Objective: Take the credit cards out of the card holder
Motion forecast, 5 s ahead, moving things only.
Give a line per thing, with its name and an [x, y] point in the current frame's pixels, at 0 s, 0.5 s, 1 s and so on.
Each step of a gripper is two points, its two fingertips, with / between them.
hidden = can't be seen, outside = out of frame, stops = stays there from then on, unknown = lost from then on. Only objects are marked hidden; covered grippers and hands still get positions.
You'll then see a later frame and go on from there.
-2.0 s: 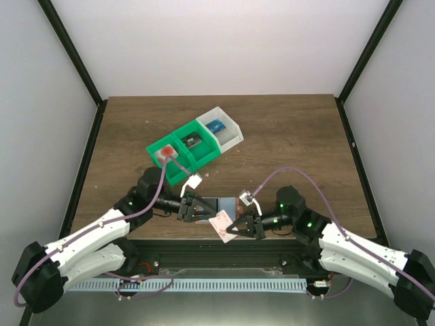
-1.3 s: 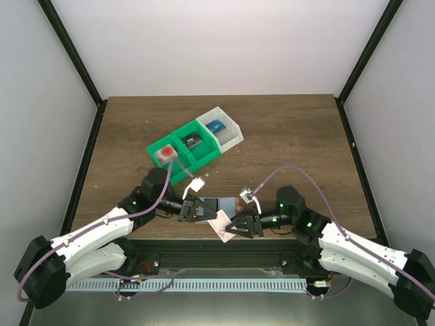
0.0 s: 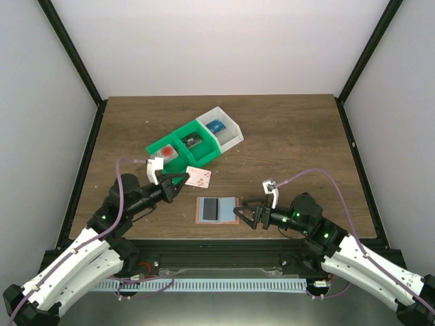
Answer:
white and pink card: [198, 177] [191, 173] [185, 169] [179, 162] [174, 159] [170, 159] [171, 159] hidden [174, 167] stops
robot's left gripper: [189, 175]/[189, 175] [183, 173]/[183, 173] [178, 169]/[178, 169] [170, 161]/[170, 161] [170, 158]/[170, 158] [163, 160]/[163, 160] [167, 158]/[167, 158] [169, 159]/[169, 159] [169, 164]/[171, 163] [166, 168]/[176, 159] [176, 161]/[189, 156]

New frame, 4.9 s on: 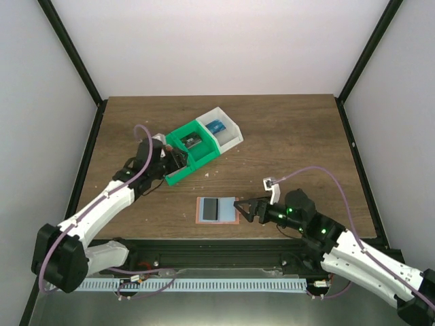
black card: [211, 209] [211, 209] [211, 209] [211, 209] [211, 209] [211, 209] [211, 209] [211, 210] [213, 211] [218, 211] [227, 207]
robot's left gripper: [173, 161]/[187, 154] [191, 188]/[200, 187] [196, 199]/[204, 198] [198, 204]/[203, 203] [203, 207]/[203, 207] [204, 211]/[204, 211] stops
robot's right gripper: [234, 204]/[248, 201] [230, 207]/[236, 207] [218, 205]/[222, 206] [215, 208]/[218, 209] [216, 211]/[219, 211] [216, 211]/[218, 212] [217, 213]/[218, 213] [216, 213]/[218, 213] [218, 214]/[218, 214] [224, 214]/[224, 214] [233, 210]/[233, 210]

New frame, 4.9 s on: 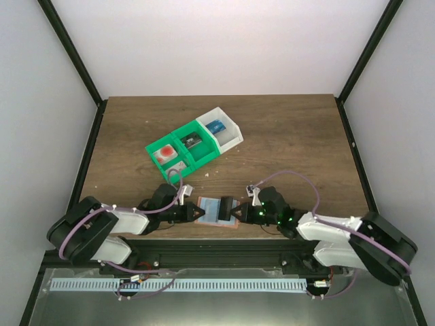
black card: [226, 208] [232, 203] [227, 198] [225, 198] [224, 198] [225, 200] [221, 196] [202, 175] [183, 153] [186, 143] hidden
robot's left gripper: [204, 212]/[205, 212] [206, 196]/[211, 196] [208, 189]/[211, 195] [217, 203]/[220, 215] [218, 202]/[222, 215] [220, 208]/[220, 208] [215, 199]/[215, 199] [197, 178]/[197, 178] [178, 153]/[178, 153] [182, 141]/[182, 141] [185, 138]/[185, 138]
robot's right gripper: [231, 211]/[231, 211] [238, 207]/[238, 207] [233, 202]/[233, 202] [230, 202]/[230, 202] [231, 201]/[231, 201] [231, 203]/[231, 203] [237, 197]/[238, 206] [239, 197]/[243, 208] stops

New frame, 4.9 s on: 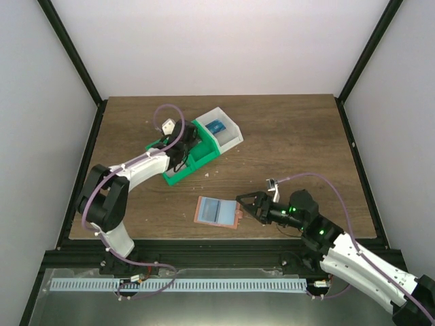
robot's left gripper: [185, 138]/[185, 138] [184, 138]/[184, 138] [184, 135]/[184, 135] [184, 135]/[184, 135] [184, 137]/[187, 135] [184, 137]/[189, 133] [175, 134]/[194, 123] [184, 158]/[201, 157] [193, 197]/[204, 197] [197, 210]/[205, 209] [198, 213]/[205, 211]
robot's right gripper: [237, 198]/[244, 206] [240, 199]/[247, 207] [240, 199]/[248, 207] [240, 199]/[248, 207] [240, 199]/[248, 207] [240, 199]/[248, 207] [241, 199]/[252, 207] [236, 200]/[245, 204] [226, 209]/[231, 211] [216, 211]/[221, 212] [215, 212]/[220, 213]

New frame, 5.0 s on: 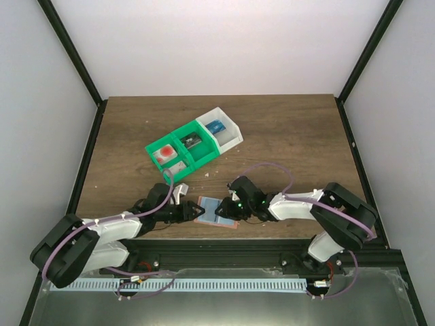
robot's left gripper: [198, 213]/[205, 211] [199, 210]/[206, 207] [201, 210]/[210, 206] [202, 210]/[211, 206] [206, 210]/[213, 205] [210, 211]/[217, 206] [212, 212]/[218, 208] [204, 210]/[213, 206] [206, 211]/[215, 208] [208, 212]/[215, 209] [208, 213]/[213, 211]

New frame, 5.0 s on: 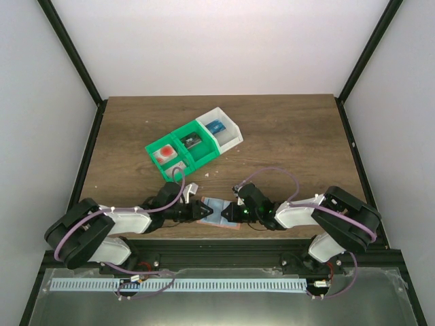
robot's left gripper: [209, 213]/[213, 211] [211, 214]/[215, 212] [204, 211]/[210, 210] [205, 214]/[209, 213] [207, 214]/[210, 213] [210, 214]/[210, 214] [219, 212]/[219, 212] [230, 216]/[234, 215] [217, 203]/[220, 203] [208, 210]/[208, 210] [208, 214]/[208, 214]
robot's right gripper: [222, 214]/[222, 214] [222, 214]/[222, 214] [222, 214]/[222, 214] [222, 214]/[222, 214] [222, 214]/[222, 214] [222, 214]/[222, 214] [225, 210]/[229, 211] [238, 202]/[242, 203] [236, 204]/[240, 205] [224, 209]/[228, 210] [221, 212]/[224, 212]

